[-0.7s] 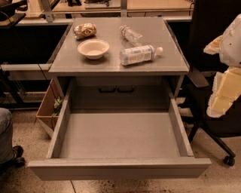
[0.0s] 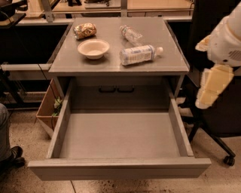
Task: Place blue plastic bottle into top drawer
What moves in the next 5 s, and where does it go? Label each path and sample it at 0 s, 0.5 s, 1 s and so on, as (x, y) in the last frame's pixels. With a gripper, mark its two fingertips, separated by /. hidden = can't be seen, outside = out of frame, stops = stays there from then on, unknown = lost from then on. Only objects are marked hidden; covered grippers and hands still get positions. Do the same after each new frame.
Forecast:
blue-labeled plastic bottle with white cap: (140, 55) (140, 55) (140, 55) (140, 55) (140, 55) (138, 56) (138, 57) (139, 57) (142, 61) (142, 72) (133, 92)
robot gripper with yellow fingers: (200, 106)/(197, 47) (183, 93)/(181, 43) (165, 80)/(165, 39) (150, 69)/(153, 36) (145, 65)/(148, 36) (141, 66)/(143, 47) (141, 65)/(142, 50) (144, 64)/(143, 50) (148, 68)/(147, 53) (148, 80)/(146, 64) (138, 101)/(136, 84)

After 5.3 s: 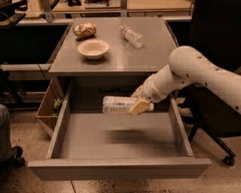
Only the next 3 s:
blue-labeled plastic bottle with white cap: (127, 106) (121, 118) (118, 127) (118, 127) (119, 124) stops
robot gripper with yellow fingers: (131, 114)/(130, 99) (125, 126)/(125, 111) (122, 135)/(123, 118) (121, 135)/(123, 118) (122, 133)/(124, 115) (130, 136)/(134, 104) (149, 135)/(153, 98)

